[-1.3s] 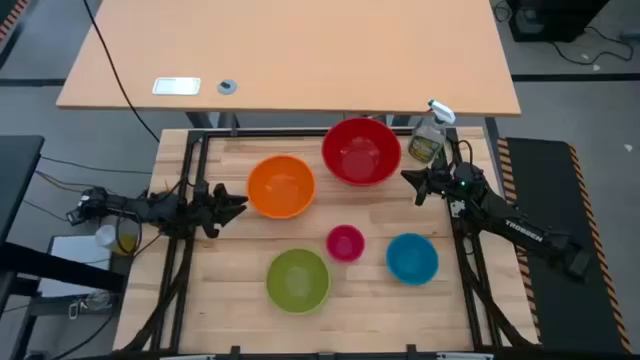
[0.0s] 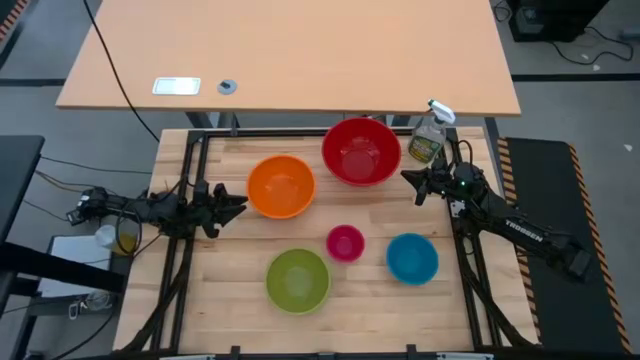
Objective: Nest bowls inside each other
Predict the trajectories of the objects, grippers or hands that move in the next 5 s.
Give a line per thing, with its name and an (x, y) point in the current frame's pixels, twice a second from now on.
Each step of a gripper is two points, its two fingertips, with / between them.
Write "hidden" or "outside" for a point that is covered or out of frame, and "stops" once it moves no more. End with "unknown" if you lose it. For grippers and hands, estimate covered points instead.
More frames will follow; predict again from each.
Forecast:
robot's left gripper: (247, 200)/(246, 208) (243, 188)/(243, 195) (234, 173)/(236, 178) (226, 165)/(224, 167) (215, 157)/(212, 160) (204, 158)/(204, 164) (207, 164)/(206, 170) (223, 169)/(226, 174) (229, 171)/(235, 176) (226, 163)/(233, 168) (226, 162)/(233, 167)
robot's right gripper: (401, 173)/(401, 173) (401, 173)/(401, 173) (401, 173)/(401, 173) (410, 153)/(410, 152) (429, 132)/(428, 132) (372, 124)/(372, 124) (306, 149)/(306, 149) (290, 187)/(290, 187) (311, 190)/(314, 188) (312, 195)/(325, 195) (305, 193)/(314, 194)

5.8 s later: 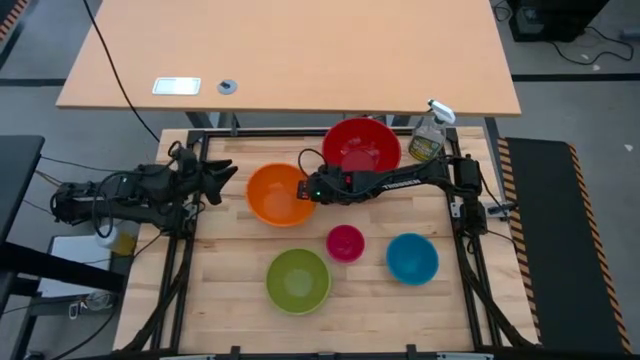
orange bowl: (281, 195) (288, 180) (342, 141) (358, 142) (355, 148) (352, 154) stops
robot's left gripper: (232, 162)/(237, 168) (232, 159)/(237, 165) (236, 157)/(241, 165) (245, 160)/(251, 168) (246, 160)/(252, 168) (245, 162)/(252, 169) (245, 166)/(251, 173) (257, 192)/(261, 202) (262, 208)/(265, 217) (263, 207)/(266, 216) (262, 212)/(265, 219)
robot's right gripper: (311, 193)/(312, 193) (312, 173)/(313, 173) (386, 133)/(387, 133) (385, 143)/(386, 144) (382, 152)/(386, 153) (381, 149)/(390, 150) (380, 157)/(389, 156) (337, 217)/(344, 211) (313, 251)/(320, 243) (312, 250)/(320, 236) (314, 262)/(320, 249)

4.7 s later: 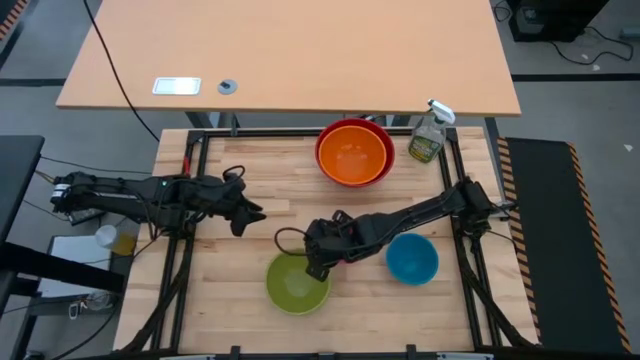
green bowl: (298, 281) (298, 281) (305, 282) (298, 273) (304, 214) (332, 162) (349, 152) (349, 156) stops
robot's left gripper: (262, 210)/(265, 217) (262, 214)/(265, 220) (262, 214)/(265, 220) (259, 213)/(260, 220) (250, 187)/(249, 195) (251, 188)/(250, 196) (251, 189)/(250, 197) (251, 189)/(250, 197) (251, 189)/(250, 197) (254, 193)/(255, 201) (259, 195)/(260, 204)
robot's right gripper: (312, 254)/(321, 238) (316, 261)/(322, 248) (318, 255)/(319, 252) (308, 250)/(308, 249) (309, 192)/(310, 191) (357, 141)/(358, 141) (370, 145)/(371, 144) (369, 151)/(375, 149) (374, 152)/(389, 148) (365, 158)/(380, 153) (366, 208)/(380, 198)

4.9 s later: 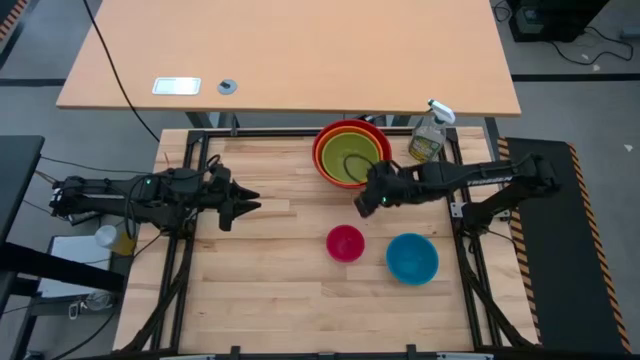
blue bowl: (412, 259) (412, 259) (412, 259) (410, 259) (401, 255) (381, 228) (352, 179) (336, 141) (346, 152) (352, 157) (353, 158)
robot's left gripper: (259, 195)/(260, 204) (259, 196)/(260, 203) (260, 197)/(262, 204) (260, 197)/(262, 205) (260, 197)/(263, 205) (259, 191)/(263, 198) (264, 174)/(269, 180) (267, 158)/(272, 163) (264, 153)/(269, 157) stops
robot's right gripper: (360, 197)/(375, 188) (405, 239)/(414, 227) (417, 246)/(422, 236) (415, 243)/(416, 241) (410, 242)/(410, 242) (392, 221)/(392, 221) (364, 173)/(364, 172) (352, 137)/(353, 137) (364, 151)/(366, 151) (364, 152)/(368, 150) (359, 142)/(370, 136)

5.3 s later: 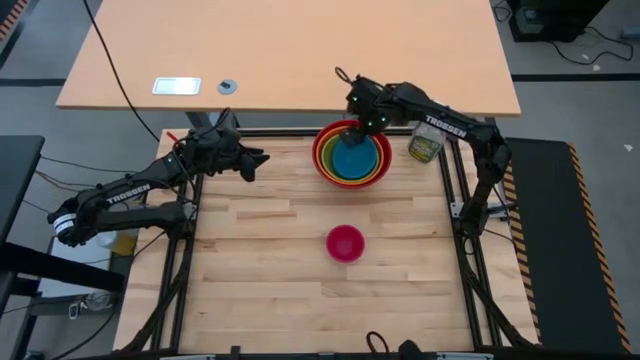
robot's right gripper: (353, 139)/(364, 132) (363, 152)/(374, 145) (363, 151)/(374, 145) (376, 143)/(386, 136) (373, 141)/(382, 134) (375, 143)/(383, 136) (365, 152)/(373, 145) (357, 162)/(364, 156) (368, 152)/(376, 145) stops

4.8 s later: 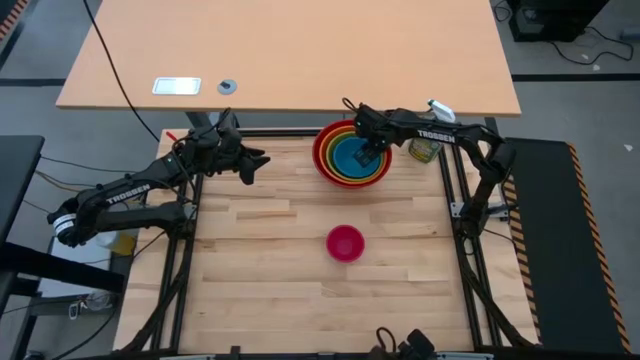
small pink bowl: (345, 243) (345, 243) (345, 243) (346, 243) (347, 242) (342, 242) (332, 235) (329, 172) (352, 148) (357, 150) (356, 155)
robot's left gripper: (264, 152)/(269, 158) (264, 153)/(269, 158) (264, 166)/(268, 171) stops
robot's right gripper: (369, 153)/(376, 147) (363, 157)/(370, 152) (334, 202)/(338, 194) (346, 231)/(349, 217) (352, 234)/(354, 224) (352, 235)/(352, 234) (335, 223)/(335, 222) (327, 167)/(328, 167) (371, 138)/(372, 137) (362, 150)/(364, 149) (363, 141)/(371, 137)

